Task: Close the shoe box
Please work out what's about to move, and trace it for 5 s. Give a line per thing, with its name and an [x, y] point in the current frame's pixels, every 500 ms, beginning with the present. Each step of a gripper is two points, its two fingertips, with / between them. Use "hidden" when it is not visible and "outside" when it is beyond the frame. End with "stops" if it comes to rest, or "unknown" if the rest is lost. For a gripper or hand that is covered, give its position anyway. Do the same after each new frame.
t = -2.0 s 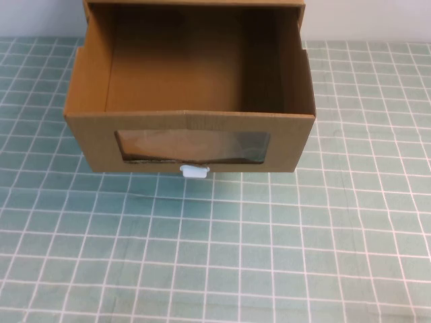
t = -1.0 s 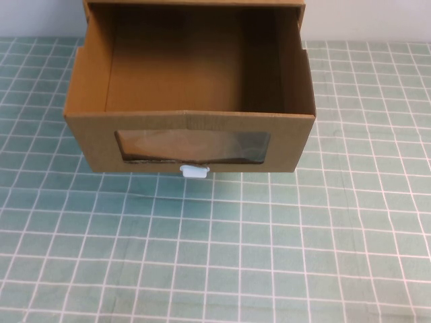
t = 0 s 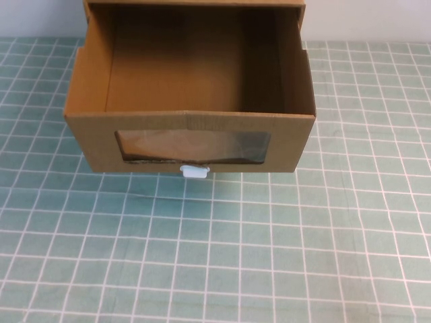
brown cardboard shoe box drawer: [191, 90] [191, 90] [191, 90] [191, 90] [190, 89] [190, 88] [189, 87] [192, 66] [193, 58] stops
right gripper: outside outside outside outside [291, 97]/[292, 88] [227, 116]/[228, 109] [162, 135]/[164, 129] [172, 82]/[173, 76] [173, 54]/[175, 48] [171, 62]/[173, 56] [161, 54]/[162, 48]

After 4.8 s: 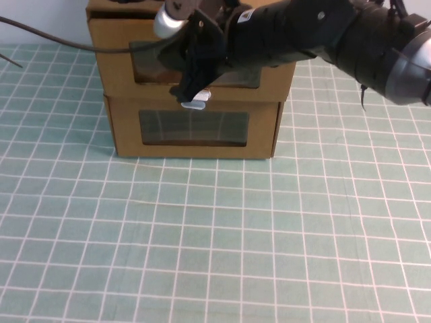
brown cardboard shoe box drawer: [193, 59] [193, 55] [194, 52] [195, 48] stops
left gripper: [121, 1]/[127, 1] [132, 4]/[138, 3] outside outside outside outside outside outside outside outside outside
right gripper: [158, 60]/[160, 54] [165, 46]/[166, 40] [162, 35]/[163, 29] outside outside outside outside outside outside outside outside

